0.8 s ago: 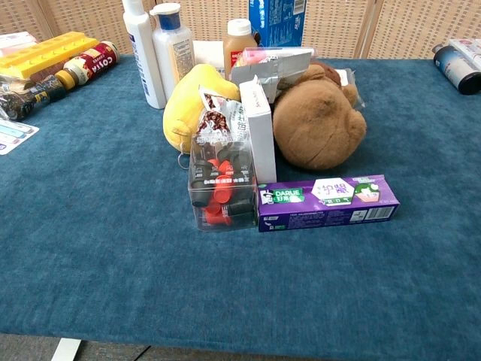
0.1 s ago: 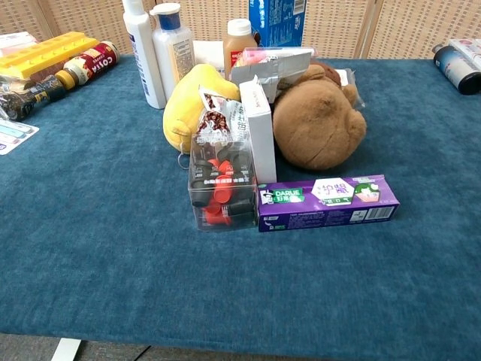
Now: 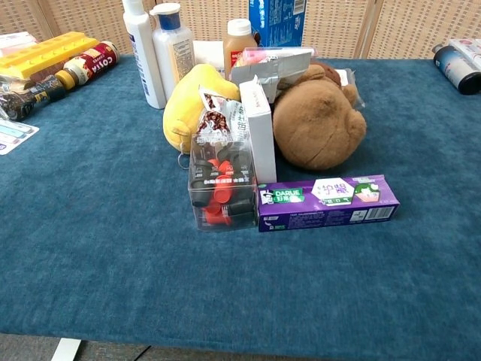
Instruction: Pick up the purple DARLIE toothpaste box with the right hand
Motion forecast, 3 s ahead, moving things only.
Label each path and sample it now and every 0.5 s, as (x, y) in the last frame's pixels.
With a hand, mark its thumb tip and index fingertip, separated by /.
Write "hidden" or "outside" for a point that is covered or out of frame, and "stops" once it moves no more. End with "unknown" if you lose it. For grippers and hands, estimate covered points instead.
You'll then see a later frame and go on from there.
purple DARLIE toothpaste box: (328, 203) (328, 203) (328, 203) (328, 203) (335, 207) (370, 178) (398, 125)
white pouch with coffee bean print: (224, 124) (224, 124) (224, 124) (224, 124) (225, 125) (224, 130) (217, 139)
right robot hand: outside (442, 238)/(401, 142) (390, 238)/(355, 149) (362, 232)/(336, 154) (362, 231)/(347, 172) (395, 202)/(385, 151) (425, 153)/(414, 97)

